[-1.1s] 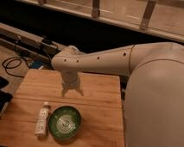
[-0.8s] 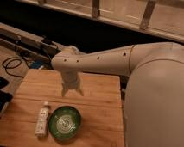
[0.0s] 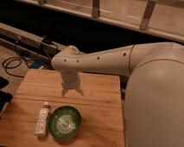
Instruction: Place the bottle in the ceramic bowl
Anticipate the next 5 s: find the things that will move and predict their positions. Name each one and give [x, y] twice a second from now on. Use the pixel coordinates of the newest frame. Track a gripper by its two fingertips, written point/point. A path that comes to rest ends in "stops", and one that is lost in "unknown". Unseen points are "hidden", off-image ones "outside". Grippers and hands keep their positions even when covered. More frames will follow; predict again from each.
robot's right gripper: [65, 96]/[83, 94] [65, 96]/[83, 94] [65, 96]/[83, 94] [57, 94]/[74, 90] [49, 99]/[65, 92] [45, 104]/[62, 98] [42, 107]/[58, 99] [38, 108]/[54, 100] [39, 109]/[55, 101] [42, 110]/[58, 103] [42, 113]/[56, 106]

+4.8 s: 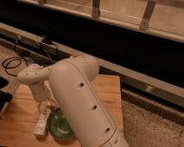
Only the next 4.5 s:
white plastic bottle: [43, 120] [44, 120] [42, 118] [33, 114] [41, 108] [60, 106] [67, 113] [68, 118] [69, 118] [71, 117]
robot's right gripper: [41, 112]/[57, 105] [45, 113]/[53, 109] [46, 109]/[48, 109] [36, 103]/[37, 102] [40, 95]/[41, 94] [60, 91]/[62, 91] [71, 99]/[72, 98] [69, 105]/[74, 103] [63, 107]/[79, 100] [61, 108]/[80, 99]

